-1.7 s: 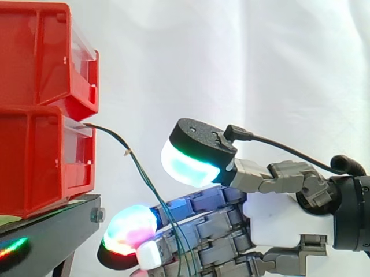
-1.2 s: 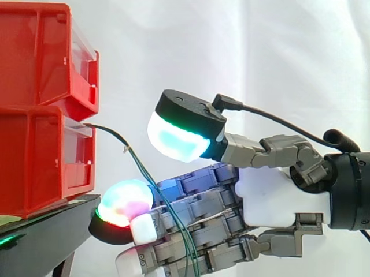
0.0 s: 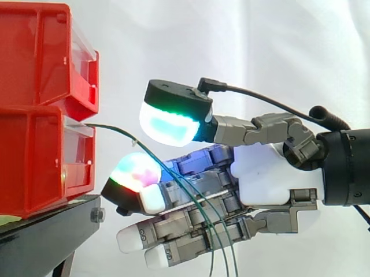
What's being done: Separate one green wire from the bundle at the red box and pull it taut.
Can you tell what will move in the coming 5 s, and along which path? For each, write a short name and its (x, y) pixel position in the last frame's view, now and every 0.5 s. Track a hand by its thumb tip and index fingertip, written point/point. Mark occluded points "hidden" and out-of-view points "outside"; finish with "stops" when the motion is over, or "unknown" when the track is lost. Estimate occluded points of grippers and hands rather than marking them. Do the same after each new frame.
green wire: (194, 189) (204, 181) (215, 172) (227, 160) (242, 140) (244, 141) (246, 139) (252, 126) (259, 110) (264, 98) (259, 101)
green wire: (184, 189) (192, 180) (200, 171) (210, 159) (219, 144) (221, 144) (224, 143) (228, 134) (230, 123) (232, 113) (234, 111)
green wire: (190, 193) (200, 186) (211, 179) (223, 166) (239, 151) (241, 151) (242, 148) (249, 137) (255, 125) (258, 116) (256, 116)
five-fingered robot hand: (157, 134)/(142, 162) (160, 134)/(148, 154) (163, 134)/(154, 146) (167, 119)/(160, 135) (171, 105)/(167, 121) (178, 103)/(174, 122) (180, 95)/(177, 120) (180, 86)/(177, 109) (182, 87)/(176, 98) (183, 87)/(175, 89) (178, 65)/(177, 90)

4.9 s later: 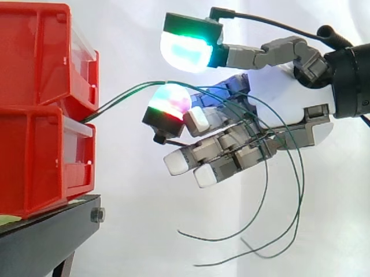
green wire: (259, 101) (261, 99) (262, 98) (263, 100) (263, 105) (258, 103) (257, 96) (260, 94) (256, 93) (264, 105) (261, 111)
green wire: (234, 111) (235, 111) (237, 110) (238, 112) (239, 116) (237, 113) (236, 107) (236, 106) (235, 103) (240, 118) (245, 127)
green wire: (256, 116) (258, 115) (260, 114) (261, 116) (261, 120) (259, 118) (259, 111) (259, 108) (255, 108) (260, 116) (258, 123)
five-fingered robot hand: (177, 63)/(175, 90) (183, 69)/(183, 90) (189, 75)/(190, 90) (192, 76)/(193, 91) (191, 72)/(193, 95) (192, 75)/(192, 95) (193, 75)/(192, 90) (192, 68)/(192, 86) (195, 78)/(192, 85) (201, 90)/(193, 91) (194, 90)/(195, 98)

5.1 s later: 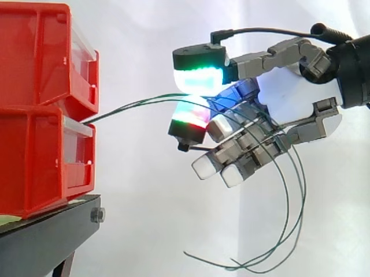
green wire: (260, 112) (250, 109) (251, 106) (254, 107) (259, 112) (262, 112) (252, 143) (246, 130) (243, 113) (260, 115) (254, 141)
green wire: (246, 129) (247, 130) (243, 120) (243, 122) (243, 124) (244, 123) (236, 147) (233, 133) (232, 117) (235, 119) (237, 141)
green wire: (258, 124) (250, 122) (249, 120) (251, 122) (256, 127) (258, 128) (247, 156) (245, 143) (243, 128) (258, 130) (254, 149)
five-fingered robot hand: (193, 90)/(195, 100) (198, 91)/(195, 100) (193, 86)/(194, 95) (197, 88)/(194, 97) (191, 71)/(194, 96) (193, 74)/(195, 96) (199, 114)/(203, 130) (197, 105)/(200, 117) (194, 89)/(195, 99) (197, 91)/(195, 99) (200, 106)/(201, 122)

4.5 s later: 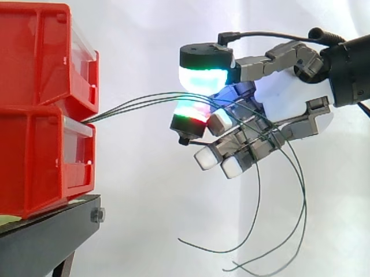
green wire: (260, 115) (254, 141) (249, 153) (249, 145) (254, 138) (260, 131) (260, 120) (256, 109) (260, 108) (265, 113) (258, 121)
green wire: (235, 119) (237, 141) (239, 152) (239, 147) (247, 137) (254, 128) (256, 118) (251, 110) (253, 117) (255, 127) (256, 128)
green wire: (258, 130) (254, 149) (251, 157) (250, 151) (256, 142) (262, 133) (264, 122) (261, 114) (261, 119) (262, 128) (263, 132)
five-fingered robot hand: (197, 91)/(195, 99) (200, 106)/(201, 122) (201, 115)/(204, 134) (199, 114)/(202, 130) (198, 112)/(201, 126) (198, 110)/(200, 122) (198, 103)/(198, 113) (203, 96)/(198, 103) (202, 87)/(199, 101) (195, 70)/(199, 99) (197, 74)/(202, 96)

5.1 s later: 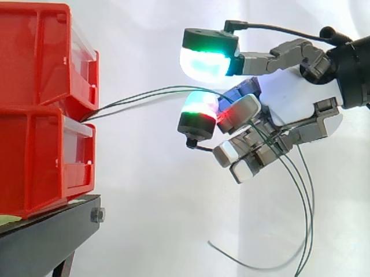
green wire: (257, 122) (155, 191) (127, 202) (126, 202) (125, 202) (124, 201) (122, 200) (121, 200) (119, 199) stops
green wire: (256, 128) (256, 128) (247, 119) (254, 127) (253, 126) (252, 124) (254, 123) (256, 123) (259, 123) (257, 125) (255, 128)
green wire: (264, 133) (267, 136) (258, 124) (261, 132) (260, 131) (259, 130) (263, 130) (269, 132) (275, 134) (271, 135) (267, 137)
five-fingered robot hand: (197, 74)/(203, 95) (201, 85)/(203, 97) (206, 91)/(203, 97) (196, 77)/(202, 96) (197, 77)/(202, 96) (197, 77)/(203, 95) (197, 78)/(204, 95) (197, 80)/(204, 95) (197, 82)/(204, 95) (198, 86)/(207, 101) (199, 91)/(210, 106)

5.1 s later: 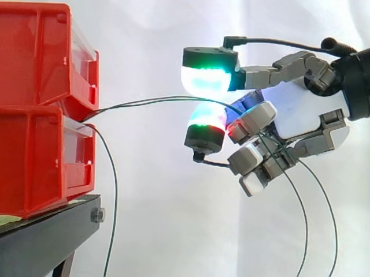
green wire: (116, 198) (114, 197) (114, 197) (114, 197) (114, 197) (112, 197) (109, 197) (106, 196) (101, 195) stops
green wire: (255, 128) (253, 113) (253, 113) (253, 114) (256, 122) (231, 140) (170, 174) (122, 202) (129, 200) (125, 199) (125, 199)
green wire: (267, 137) (264, 119) (261, 119) (268, 127) (263, 127) (261, 130) (252, 123) (244, 119) (241, 127) (234, 147) (232, 154)
five-fingered robot hand: (199, 92)/(210, 107) (195, 74)/(206, 87) (195, 74)/(206, 86) (196, 78)/(206, 89) (199, 81)/(208, 96) (201, 91)/(209, 103) (200, 88)/(208, 99) (201, 88)/(208, 98) (203, 105)/(210, 114) (204, 131)/(211, 141) (201, 134)/(208, 146)

